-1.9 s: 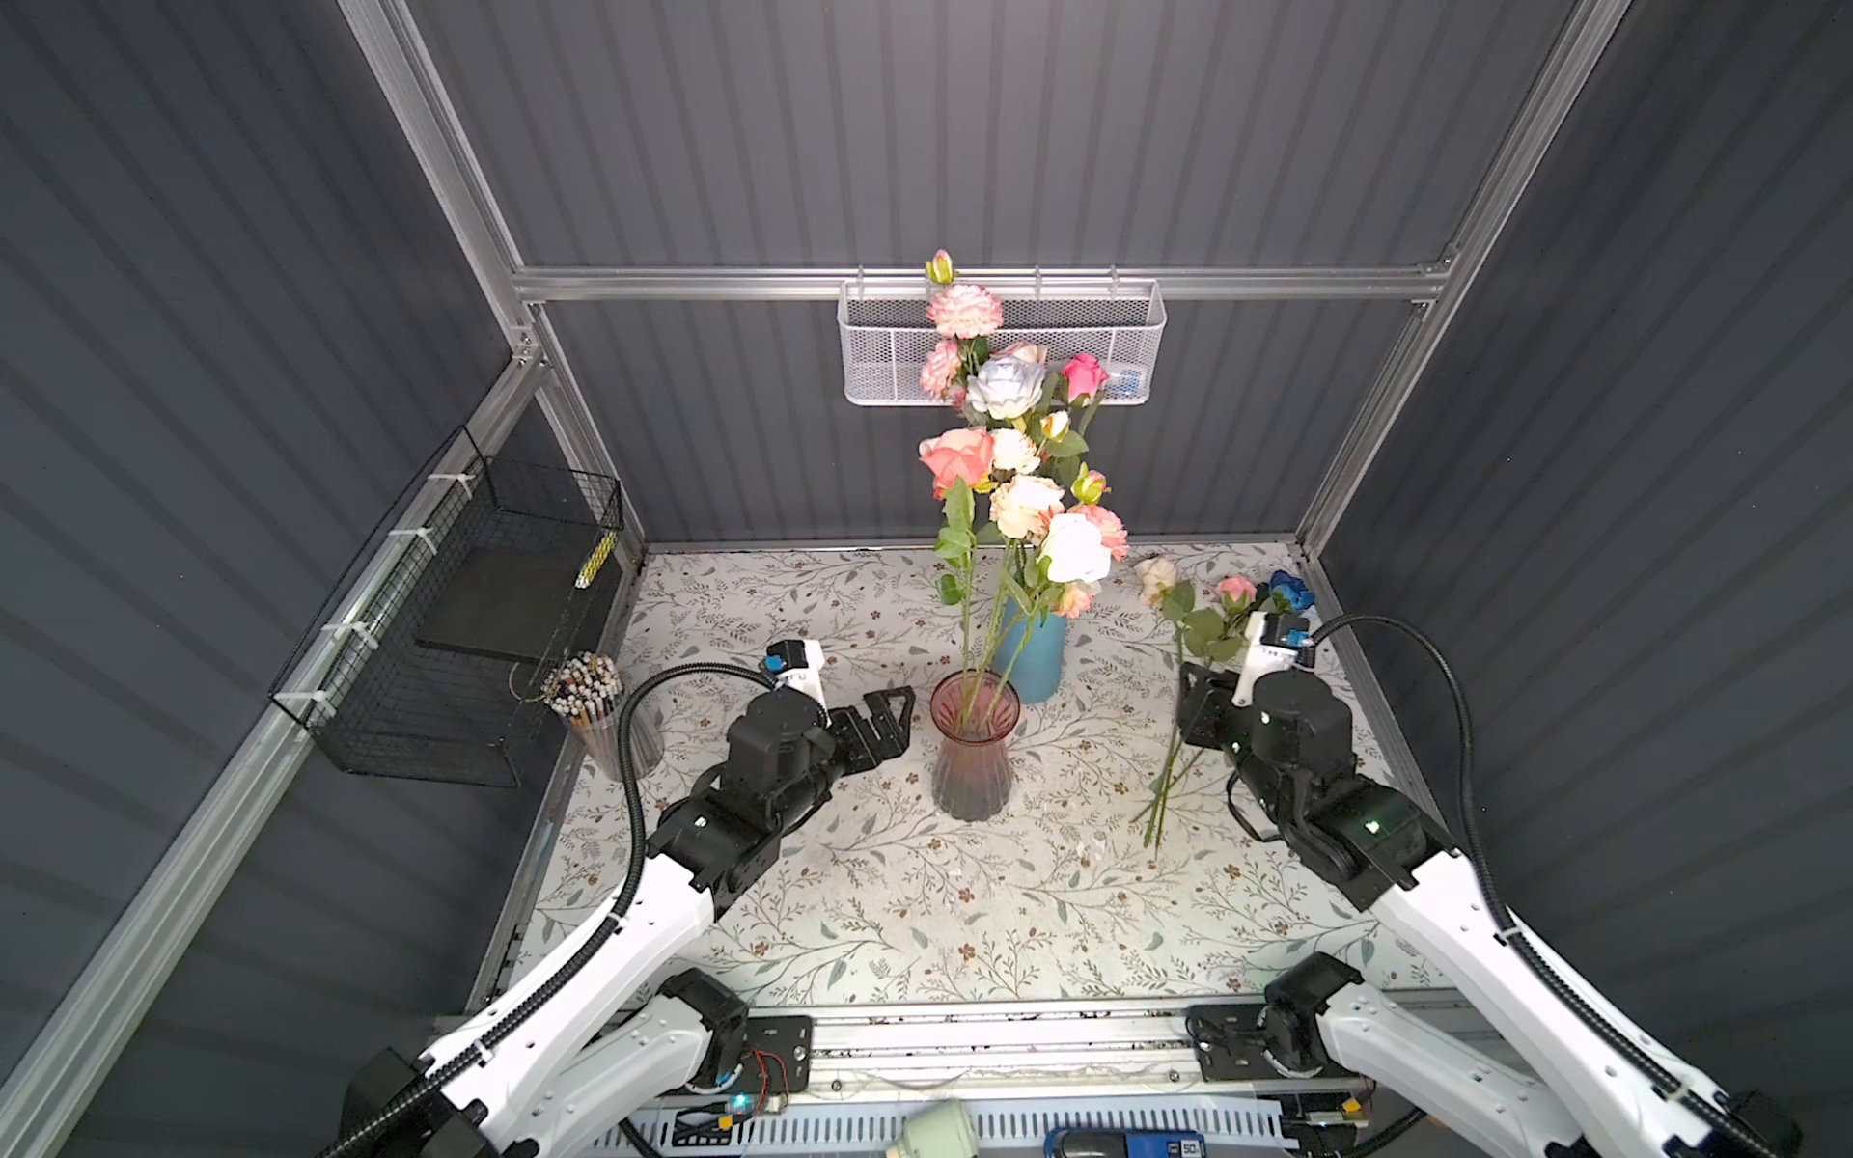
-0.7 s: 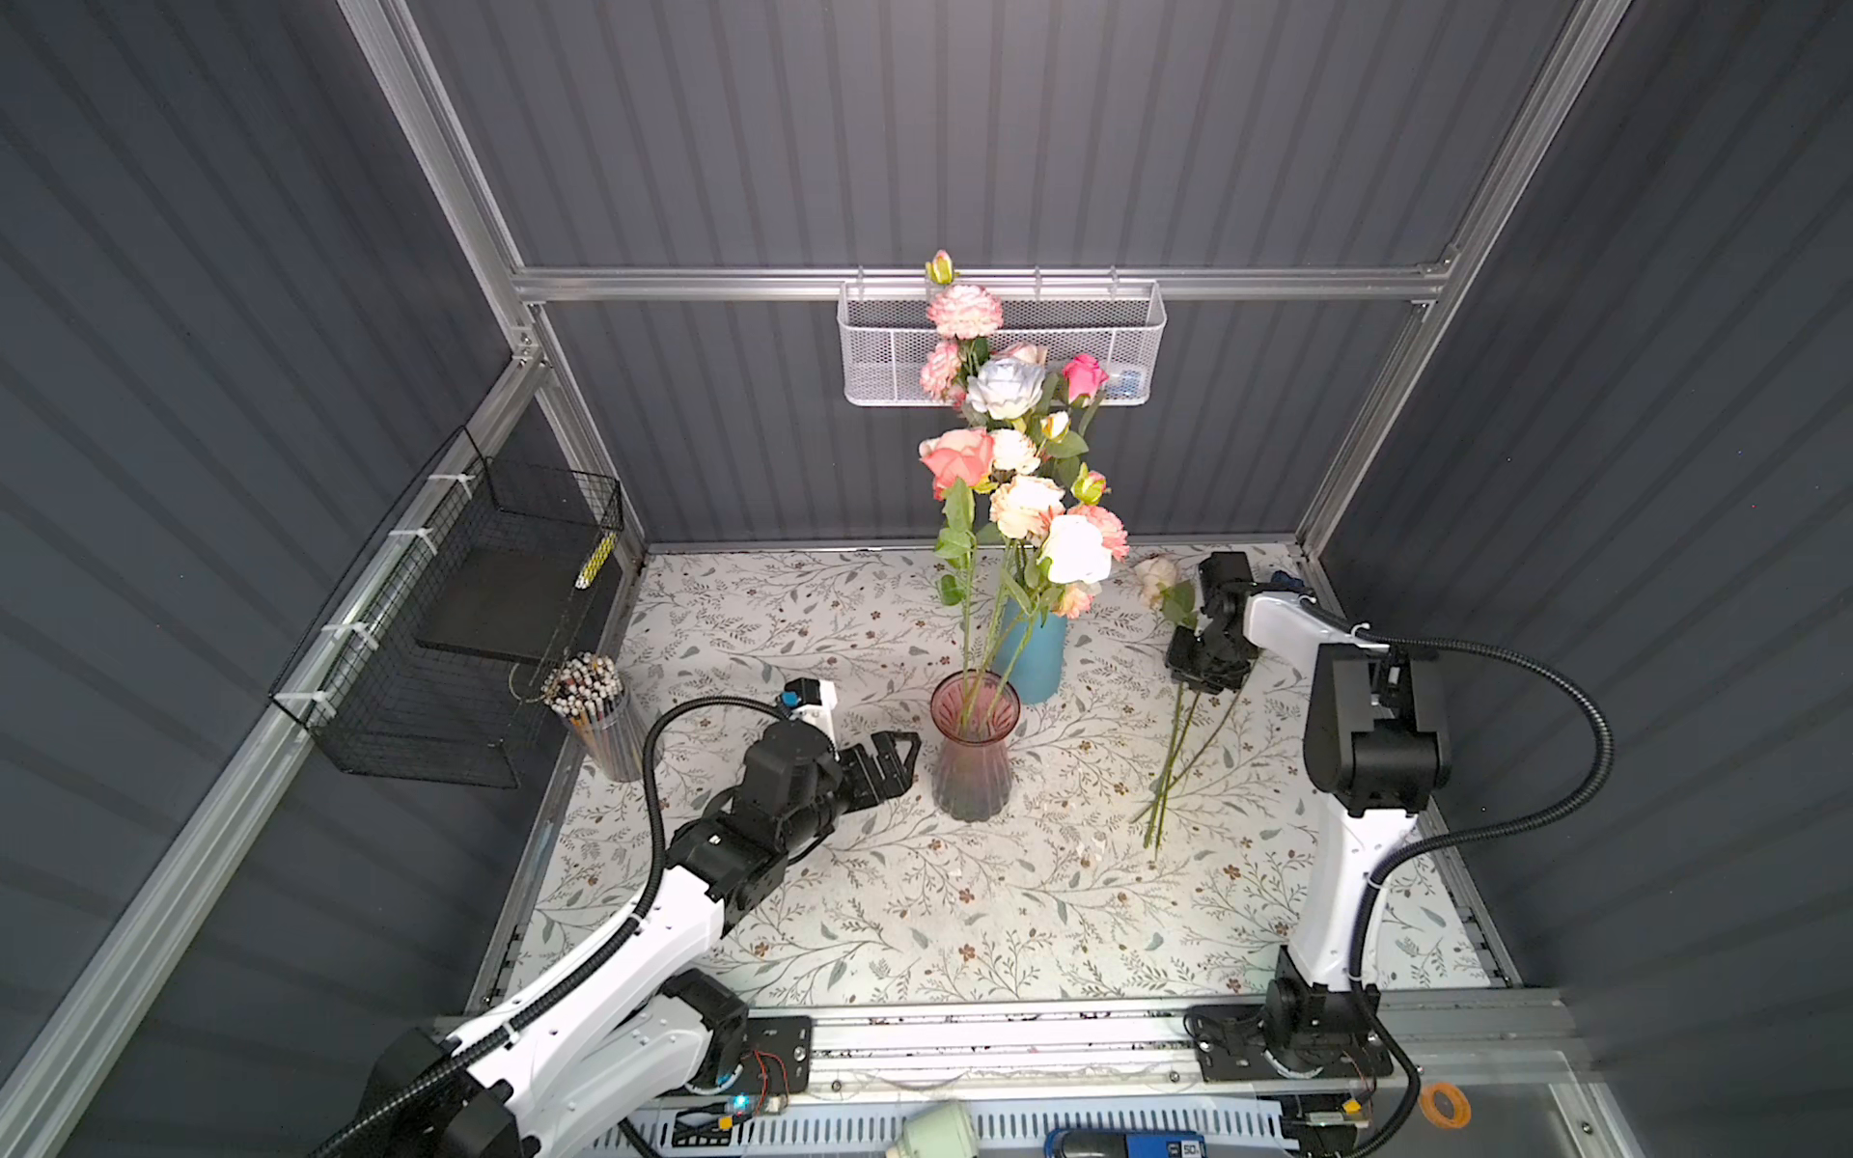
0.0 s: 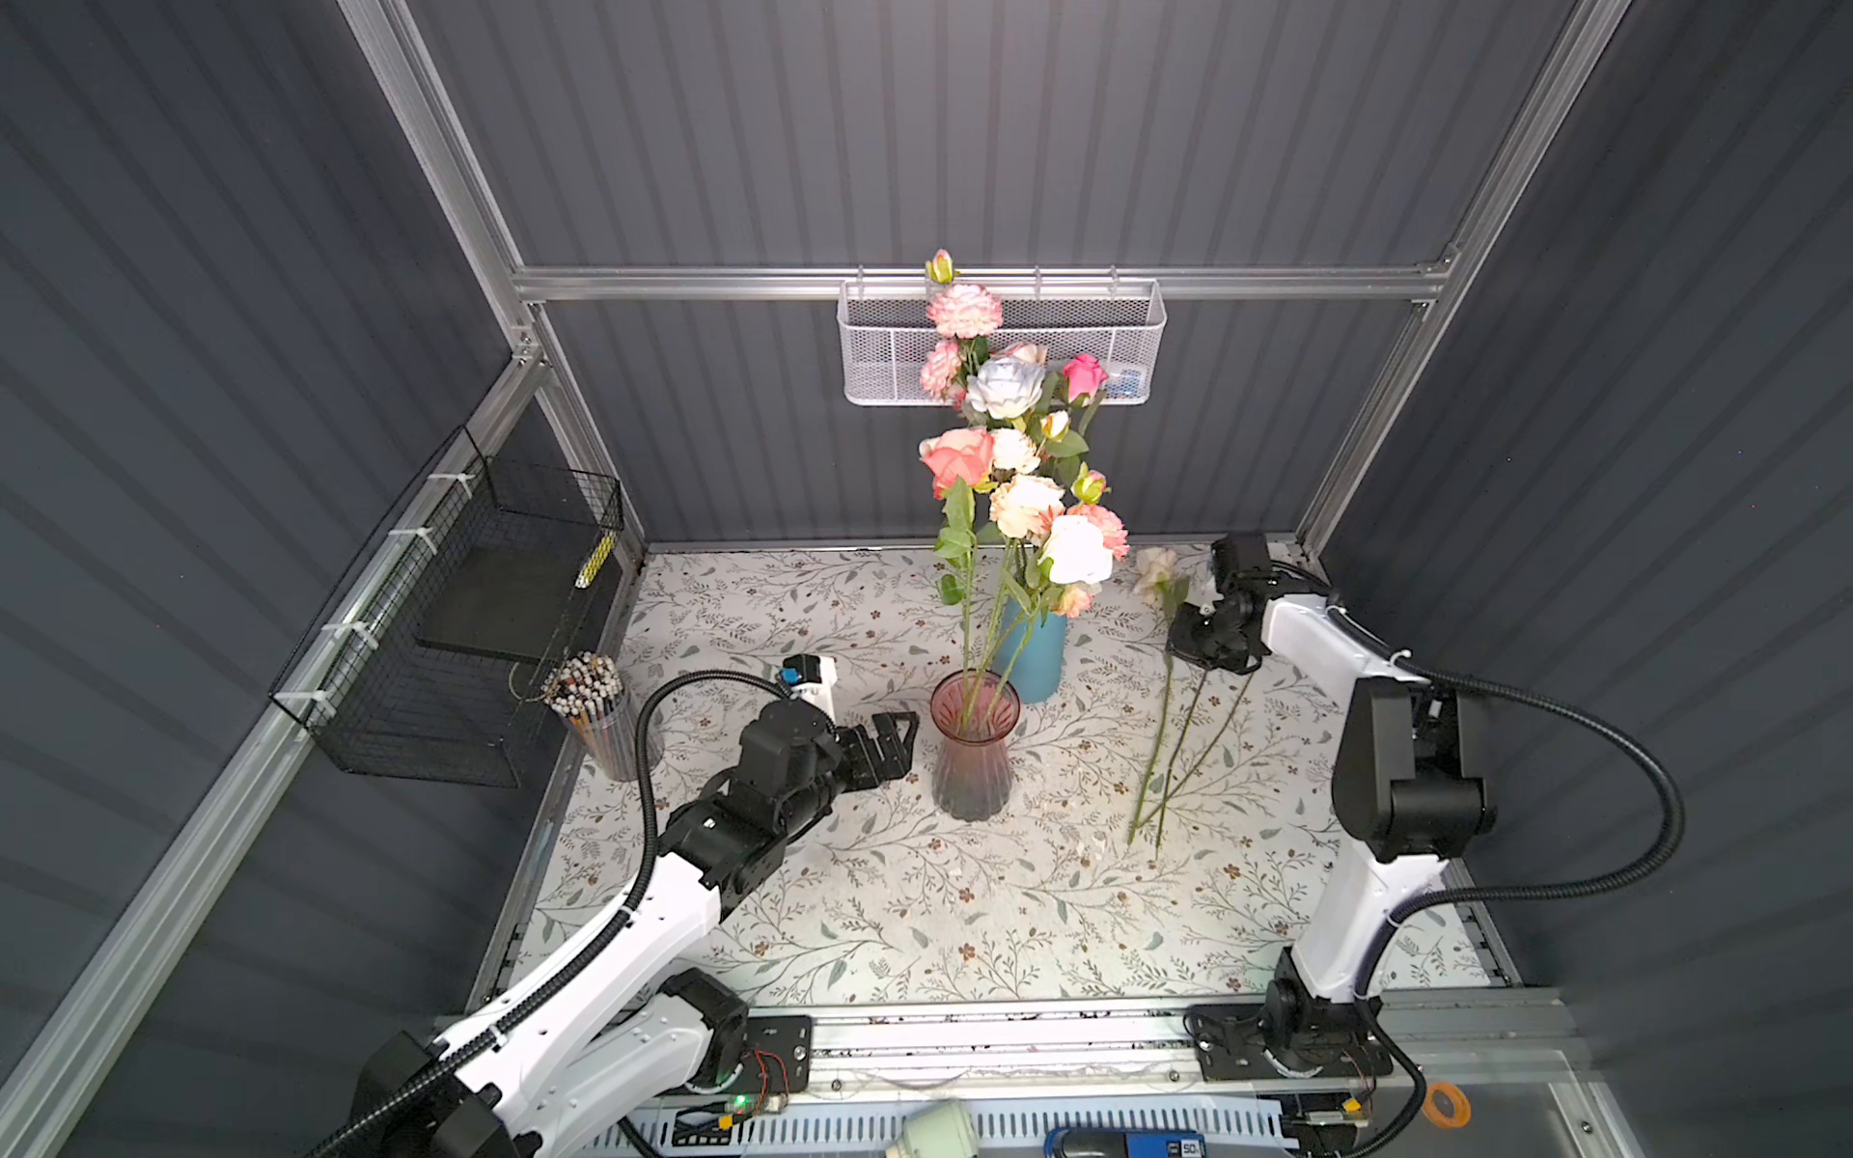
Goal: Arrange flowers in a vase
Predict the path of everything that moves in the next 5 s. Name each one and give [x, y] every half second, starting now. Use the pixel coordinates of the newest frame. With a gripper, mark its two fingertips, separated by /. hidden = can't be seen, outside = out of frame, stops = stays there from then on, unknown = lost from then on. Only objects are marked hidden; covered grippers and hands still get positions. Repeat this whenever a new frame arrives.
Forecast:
pale cream rose: [1164, 663] [1162, 665] [1161, 666] [1161, 666] [1167, 641] [1191, 609] [1235, 572] [1240, 522] [1178, 460] [1118, 428] [1042, 481]
white rose: [1039, 608] [1057, 624] [1089, 675] [1094, 711] stops
left gripper: [877, 715]/[918, 715] [876, 717]/[916, 717] [874, 718]/[915, 718] [872, 718]/[913, 718] [868, 718]/[908, 718] [868, 706]/[910, 704] [861, 696]/[904, 692] [850, 692]/[894, 686] [840, 692]/[883, 684] stops
right gripper: [1170, 646]/[1201, 663] [1160, 660]/[1192, 676] [1154, 672]/[1184, 686] [1161, 674]/[1178, 682] [1164, 653]/[1176, 661] [1181, 639]/[1193, 646] [1214, 620]/[1224, 627] [1213, 584]/[1222, 592] [1153, 532]/[1164, 537] [1100, 499]/[1112, 502] [1046, 547]/[1058, 549]

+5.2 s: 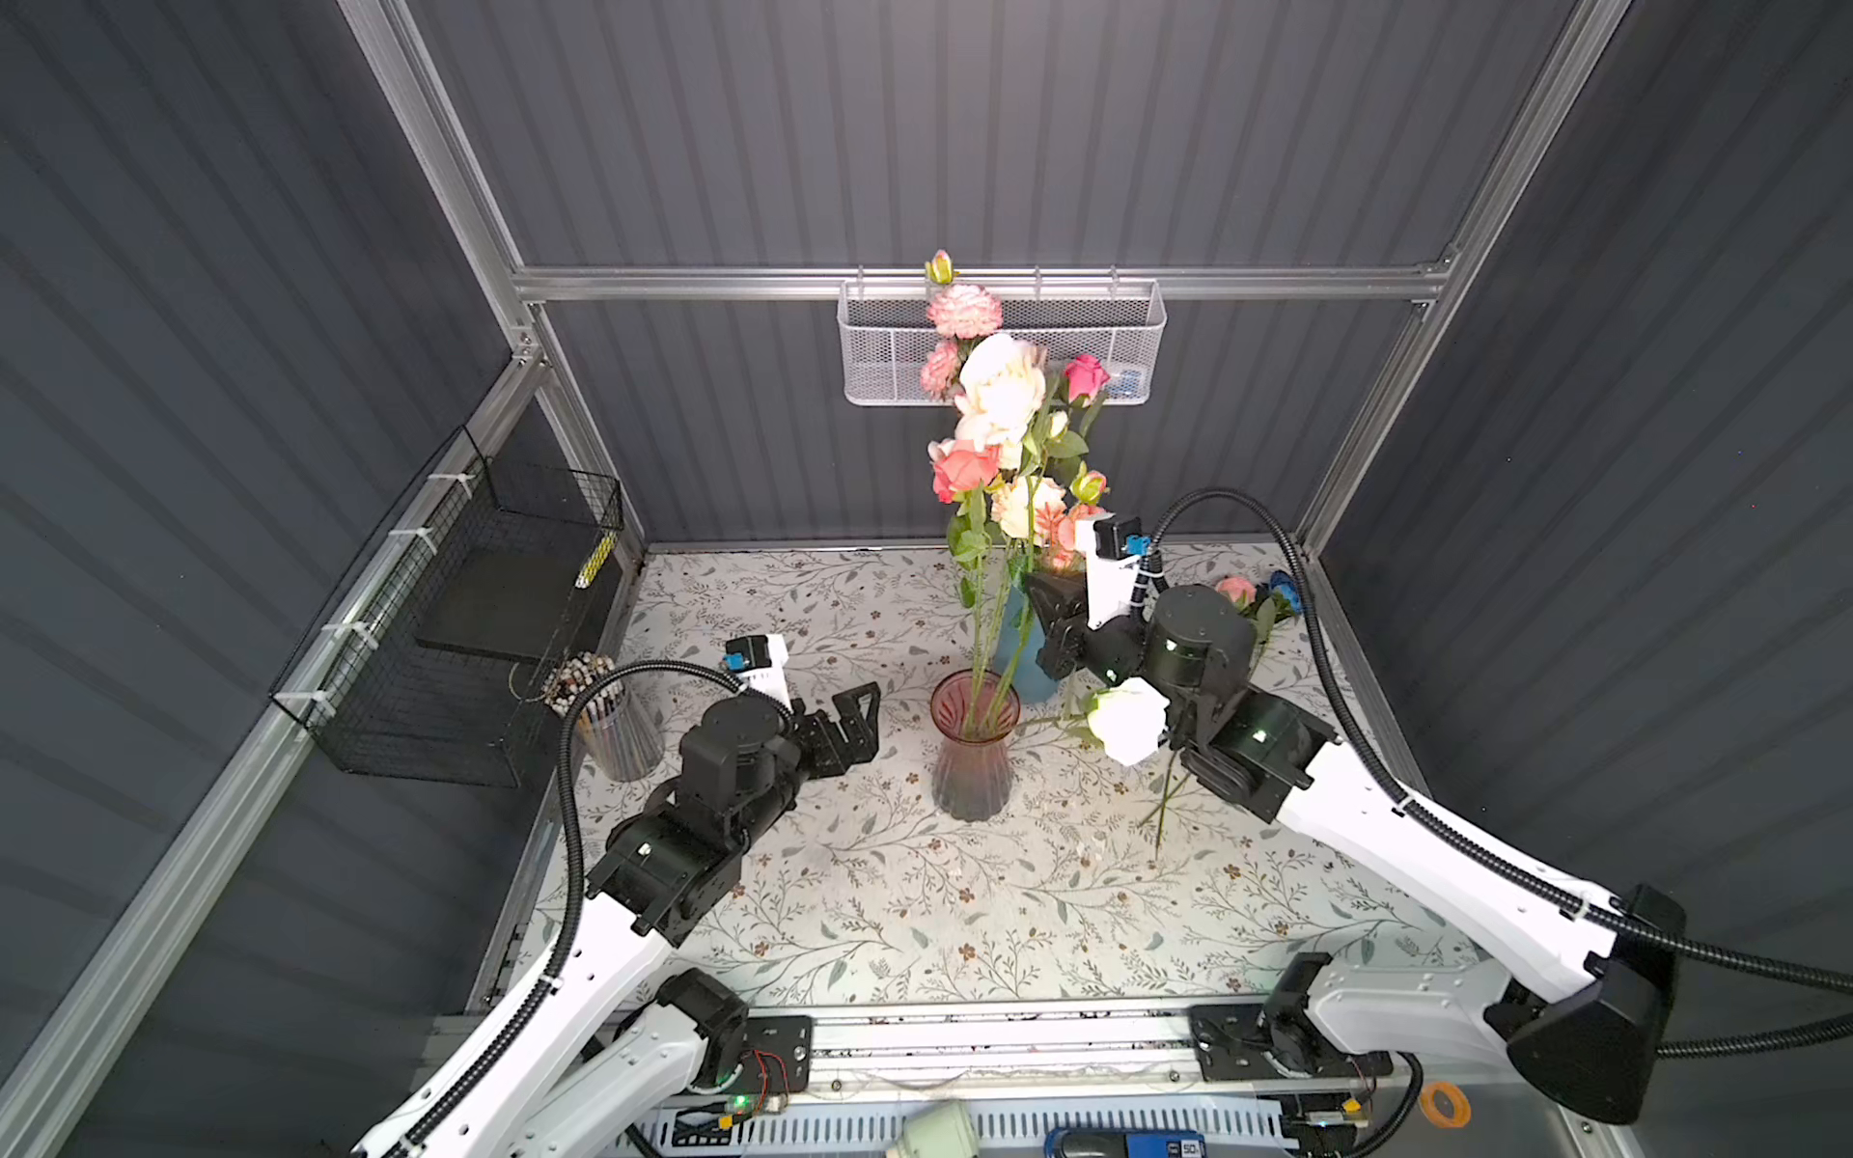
pale cream rose: [1007, 512] [973, 605] [937, 581] stops
blue rose: [1242, 677] [1242, 677] [1242, 677] [1242, 677] [1242, 677] [1242, 677] [1242, 677] [1242, 677] [1242, 677] [1258, 637] [1277, 555]
left gripper: [834, 692]/[877, 686] [840, 695]/[883, 686] [848, 692]/[891, 686] [852, 696]/[895, 691] [857, 718]/[898, 715] [863, 724]/[903, 724] [869, 727]/[906, 727] [874, 727]/[912, 729] [879, 719]/[917, 720] [874, 714]/[914, 712] [860, 703]/[910, 703]
right gripper: [1022, 579]/[1034, 582] [996, 602]/[1019, 596] [1019, 603]/[1055, 592] [1083, 594]/[1120, 582] [1228, 599]/[1262, 596] [1248, 634]/[1277, 625] [1265, 628]/[1297, 651] [1252, 655]/[1284, 670] [1258, 660]/[1273, 669] [1263, 627]/[1275, 634] [1261, 567]/[1273, 572]

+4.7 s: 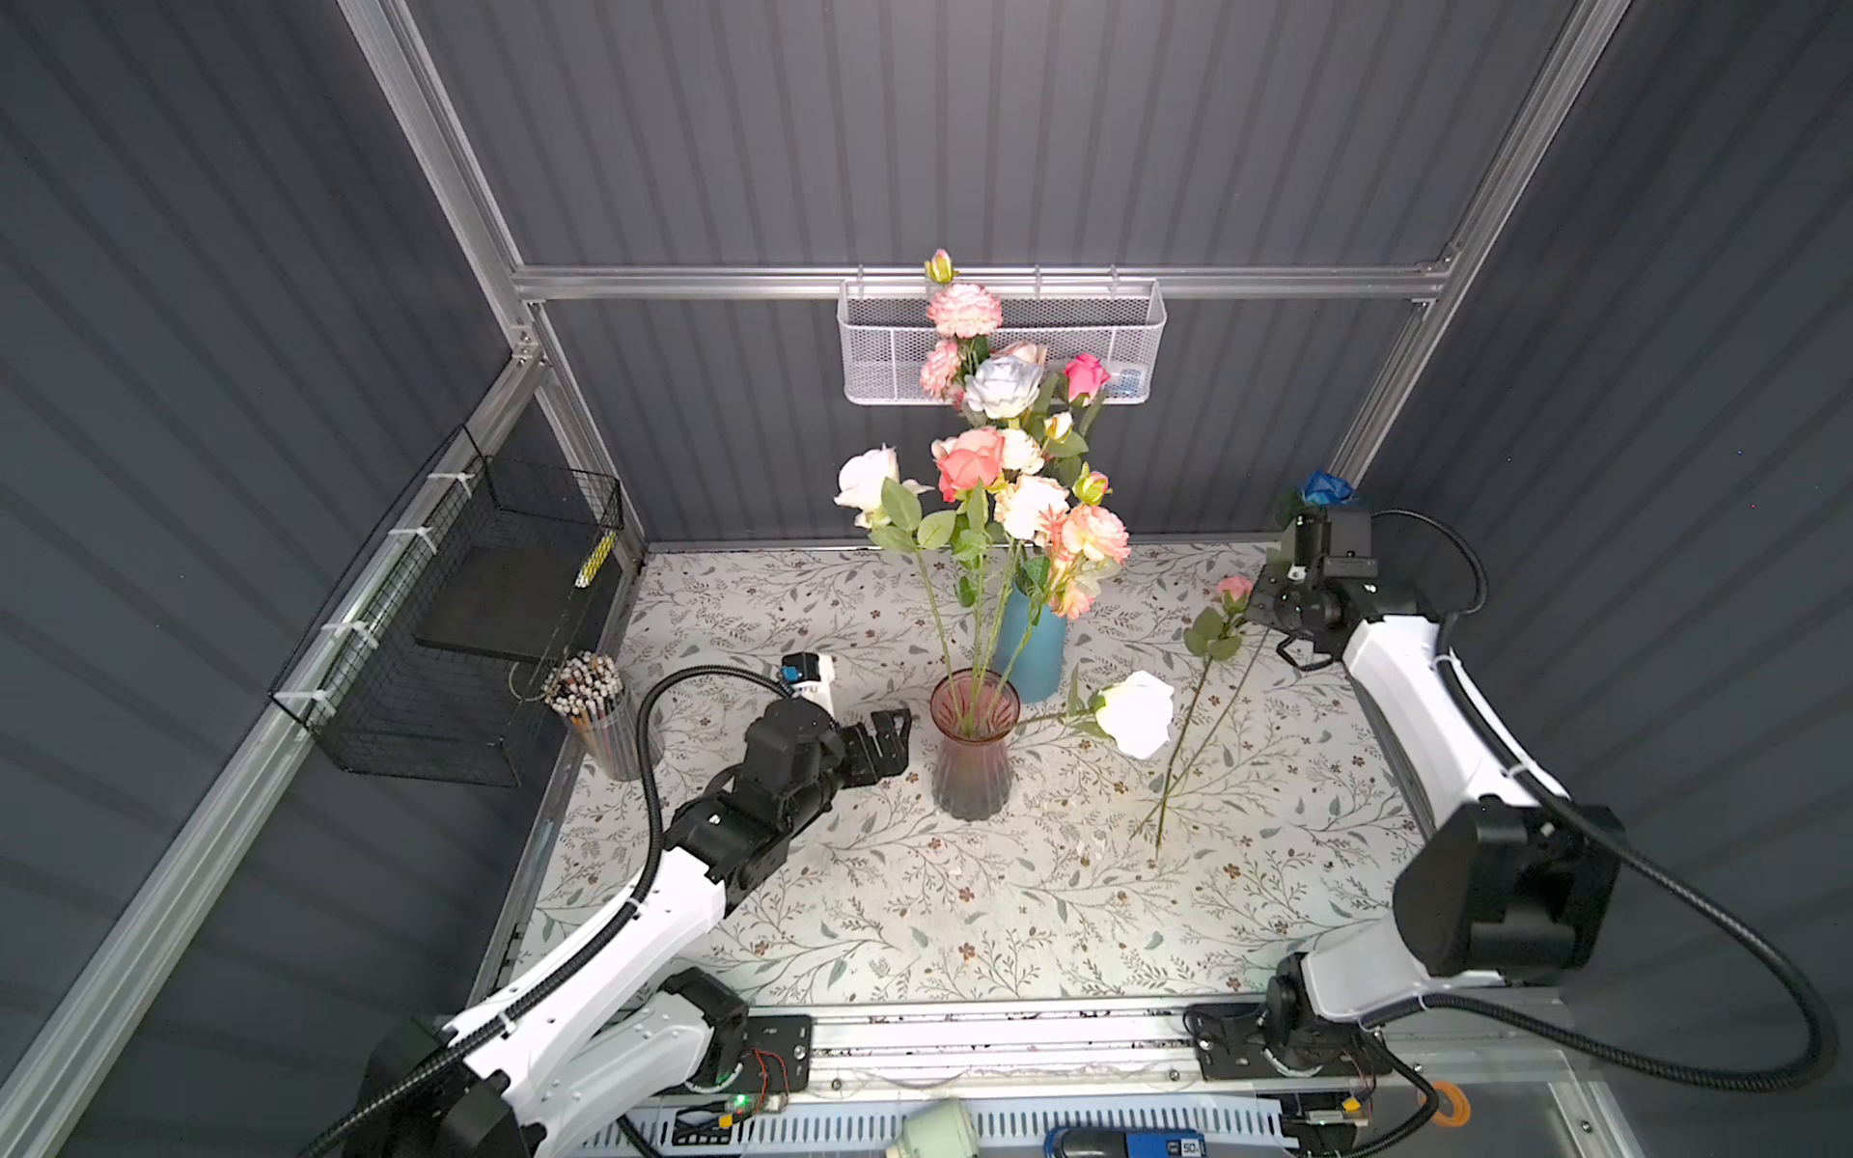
blue rose: [1265, 617] [1285, 514] [1288, 420] [1217, 383] [1089, 417] [1022, 492] [984, 559] [993, 567] [1005, 586] [1035, 577] [1034, 573]
left gripper: [871, 712]/[912, 709] [852, 698]/[909, 698] [839, 686]/[909, 688] [848, 683]/[918, 686] stops
right gripper: [1265, 611]/[1277, 617] [1259, 538]/[1270, 543] [1244, 468]/[1256, 471] [1183, 422]/[1195, 424] [1067, 439]/[1079, 440] [1009, 507]/[1021, 507] [972, 564]/[984, 564] [979, 572]/[993, 570] [989, 610]/[1016, 604] [1021, 625]/[1063, 612] [1067, 624]/[1114, 602]

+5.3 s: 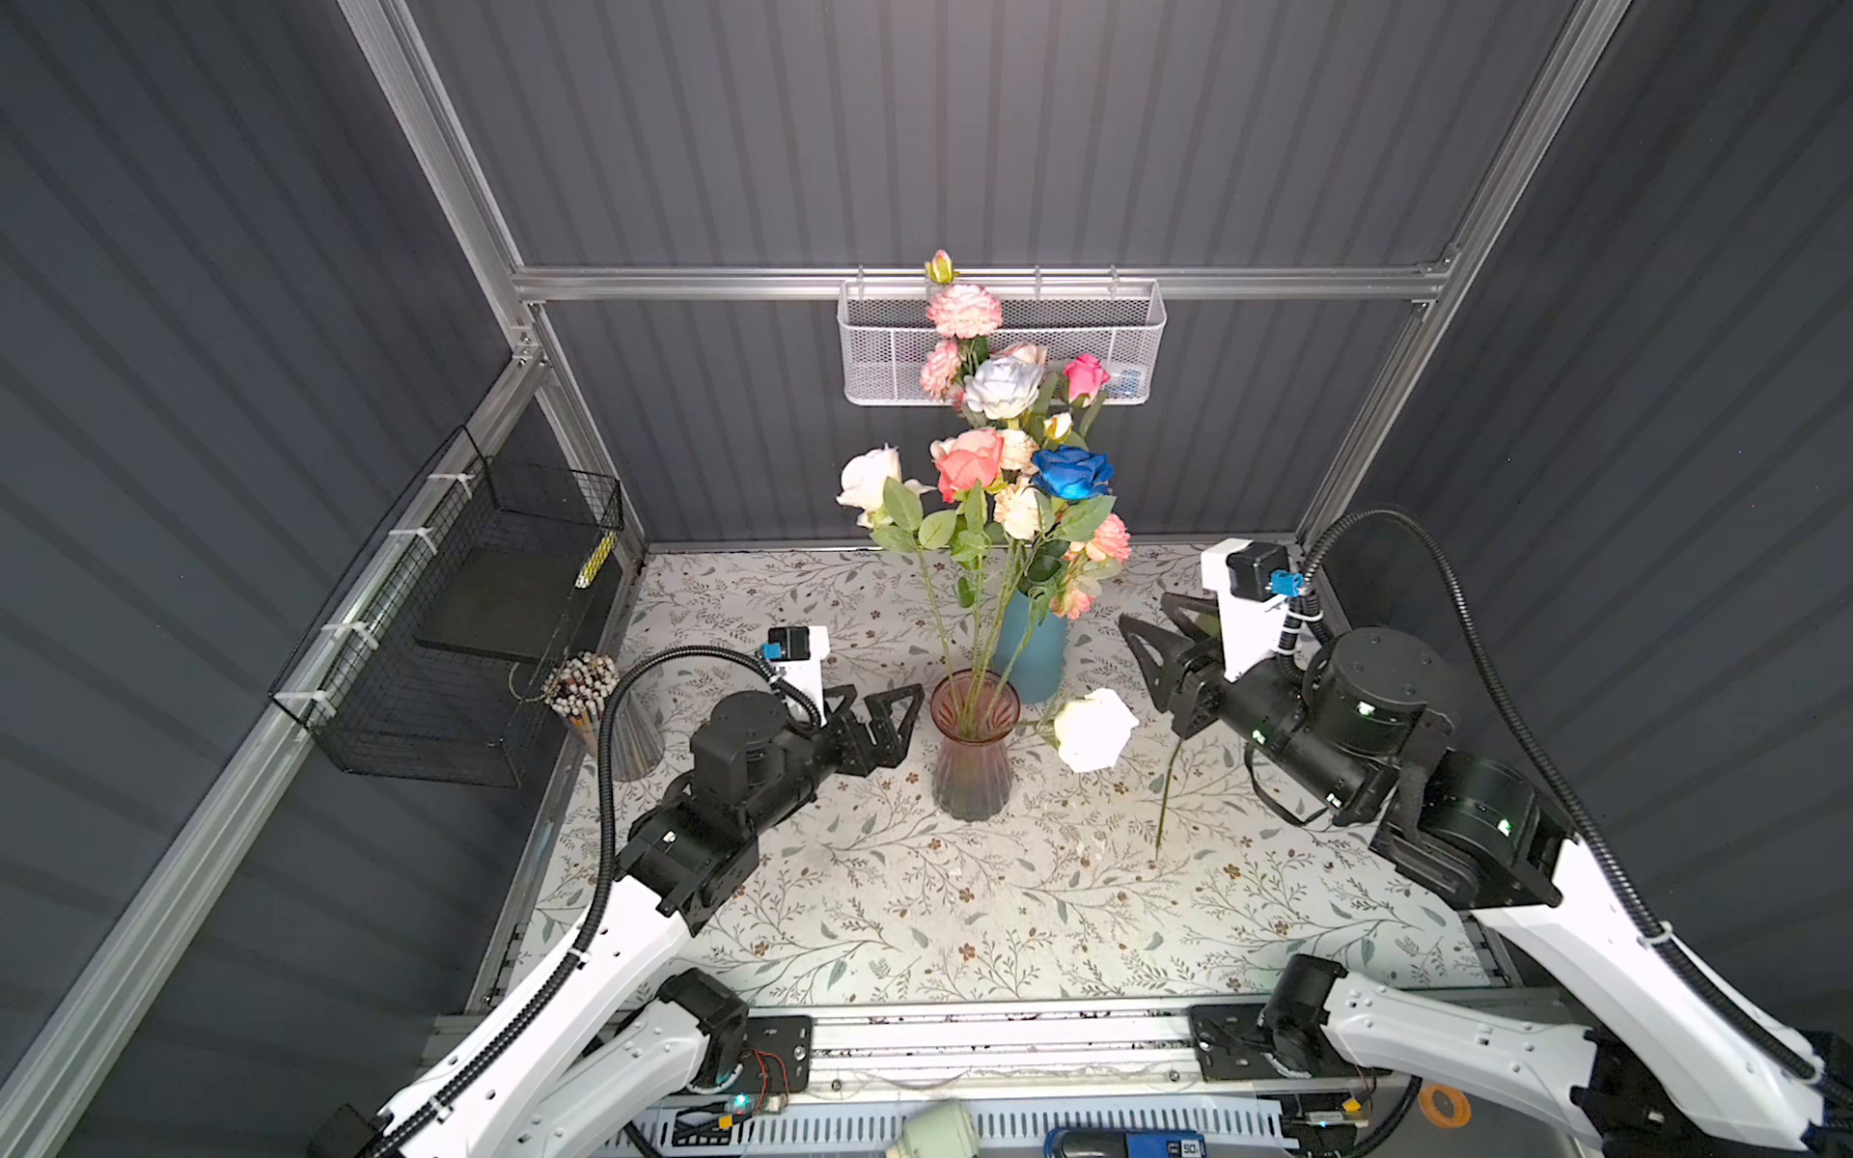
pink rose with large leaves: [1201, 683] [1201, 683] [1201, 683] [1201, 683] [1205, 670] [1212, 636] [1220, 602] [1233, 572] [1258, 550] [1298, 486] [1264, 414]
white rose: [1060, 730] [1100, 698] [1086, 721] stops
left gripper: [854, 686]/[924, 686] [828, 703]/[900, 698] [819, 718]/[889, 709] [827, 719]/[897, 708] [831, 715]/[901, 706] [831, 715]/[902, 706] [831, 715]/[903, 706] [830, 705]/[901, 696] [829, 683]/[903, 675] stops
right gripper: [1118, 617]/[1164, 596] [1248, 625]/[1277, 605] [1225, 628]/[1259, 648] [1206, 660]/[1238, 676] [1200, 659]/[1226, 672] [1203, 636]/[1224, 645] [1206, 613]/[1221, 618] [1212, 592]/[1224, 595] [1227, 581]/[1239, 581] [1251, 537]/[1263, 537] [1212, 480]/[1223, 480]

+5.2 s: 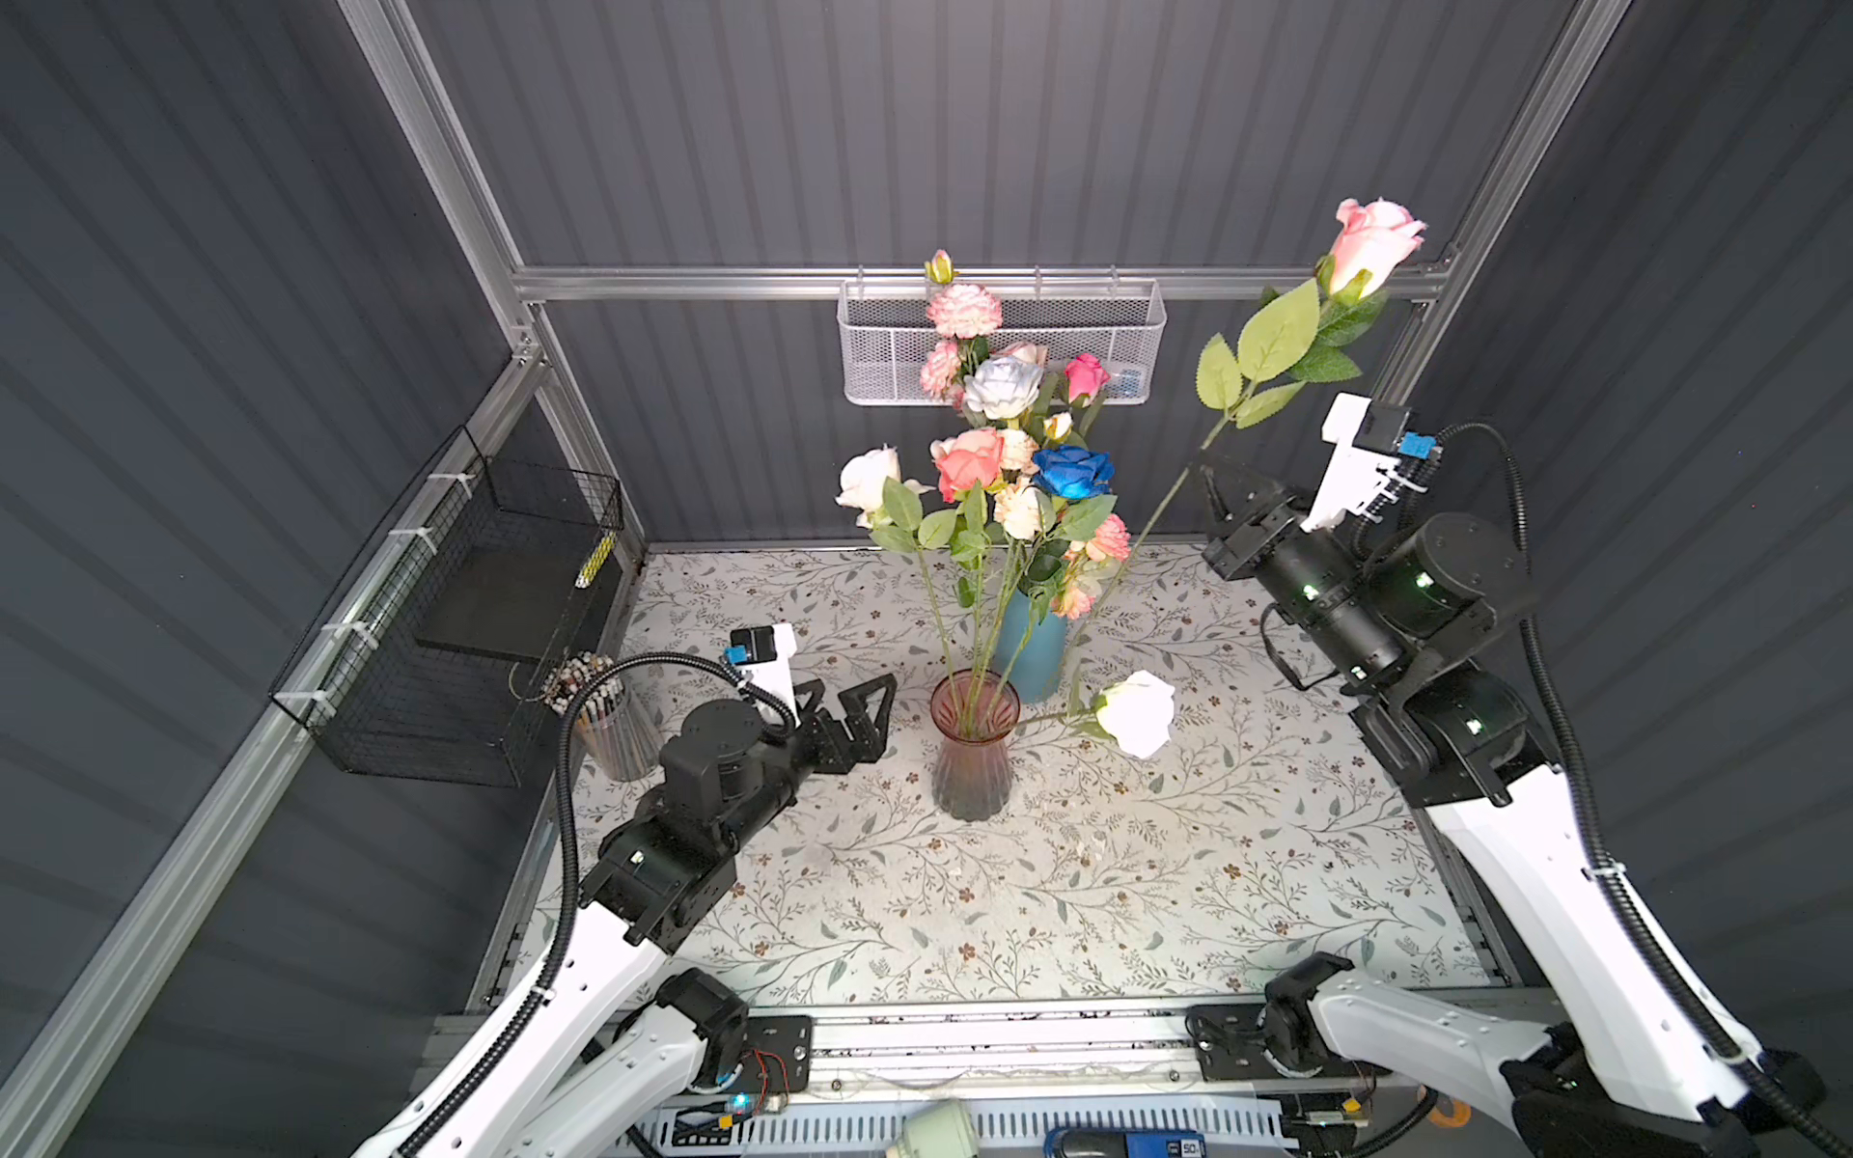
pink rose with large leaves: [1251, 385] [1113, 425] [1021, 509] [983, 570] [973, 585] stops
left gripper: [819, 683]/[895, 675] [818, 685]/[893, 678] [818, 690]/[894, 684] [823, 690]/[898, 683] [832, 684]/[907, 675] [838, 677]/[914, 670] [833, 671]/[904, 658] [822, 664]/[887, 640] [771, 676]/[834, 650] [723, 720]/[838, 716] [709, 722]/[806, 724]
right gripper: [1196, 457]/[1207, 457] [1085, 481]/[1096, 481] [1008, 538]/[1019, 535] [999, 576]/[1019, 562] [1043, 580]/[1078, 562] [1082, 582]/[1128, 563] [1123, 573]/[1184, 555] [1176, 554]/[1257, 539] [1257, 607]/[1370, 611] [1193, 643]/[1309, 640] [1174, 675]/[1287, 670]

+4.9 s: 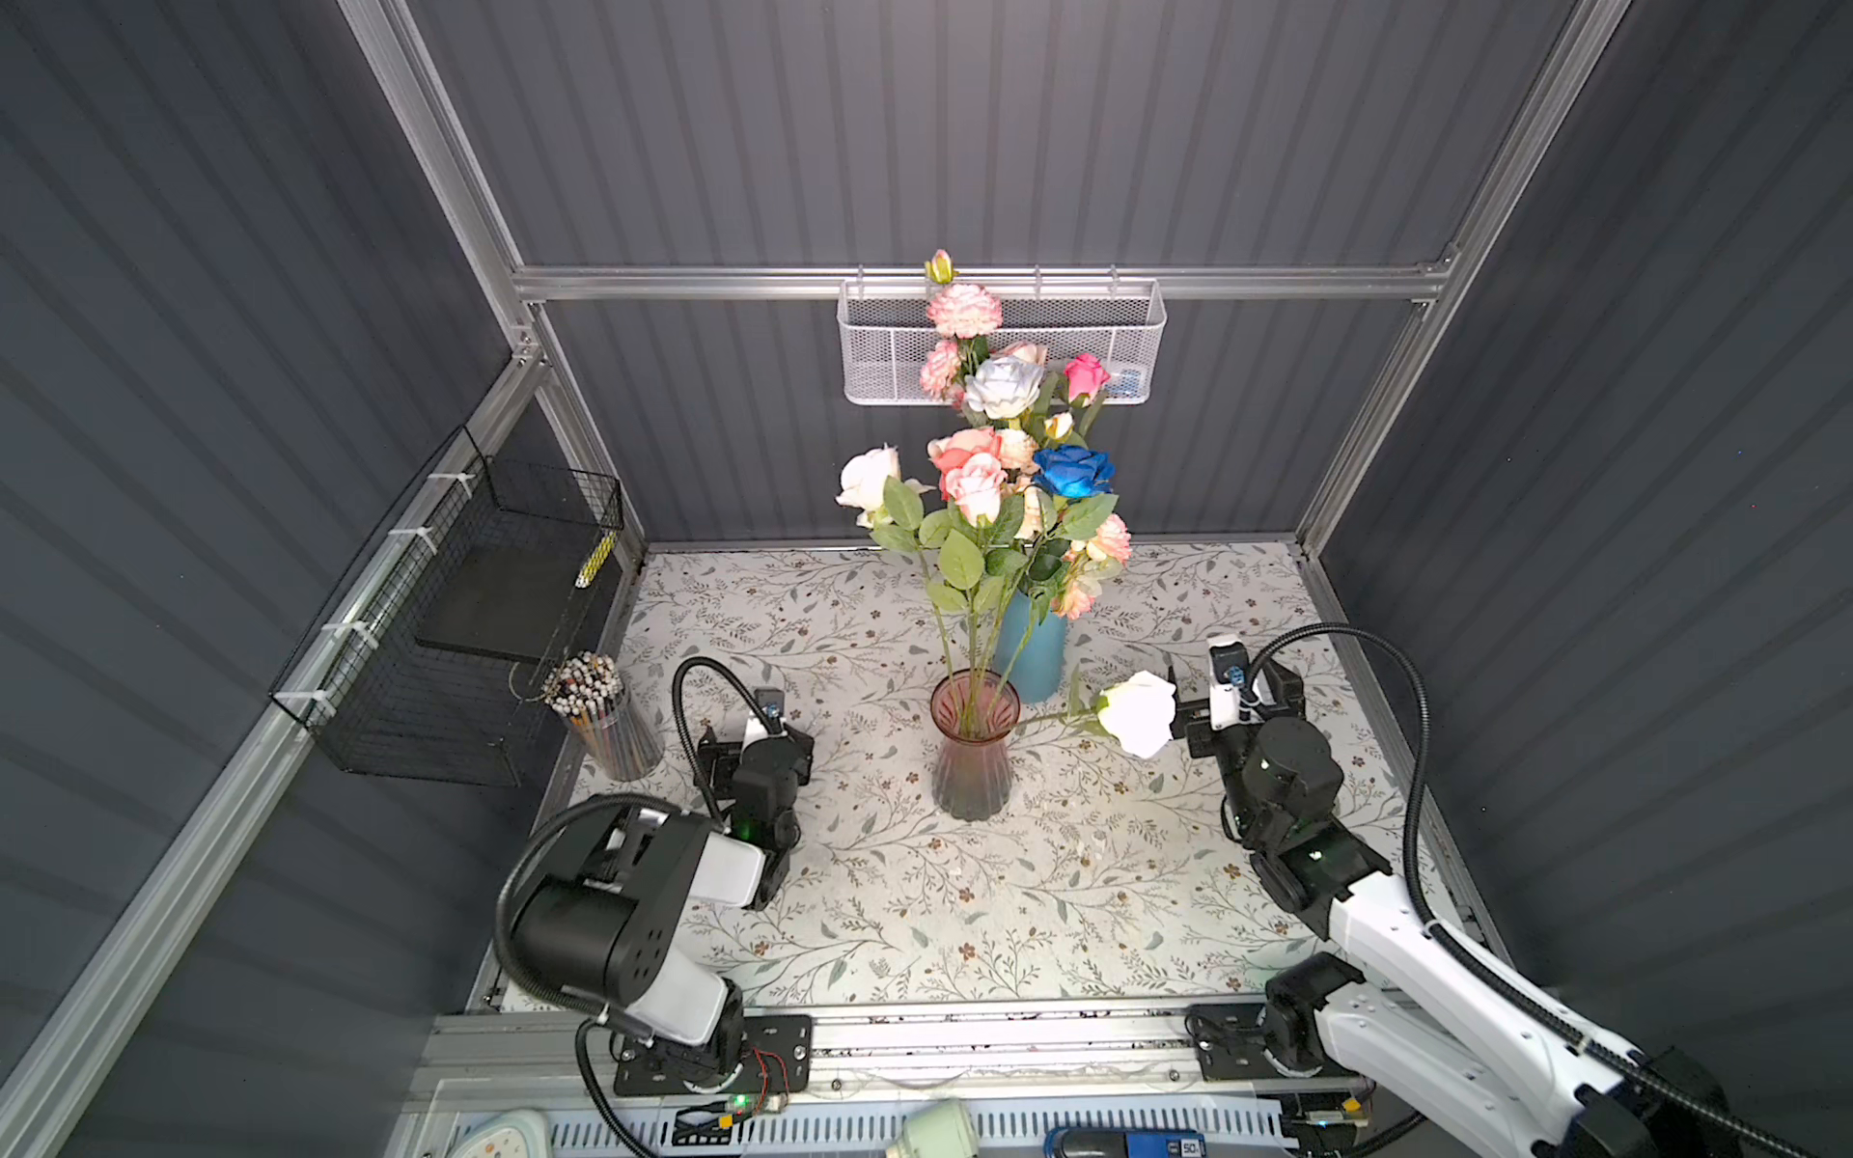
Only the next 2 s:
right gripper: [1170, 669]/[1285, 663] [1190, 698]/[1292, 698] [1202, 694]/[1295, 703] [1212, 677]/[1300, 692] [1210, 677]/[1300, 692]

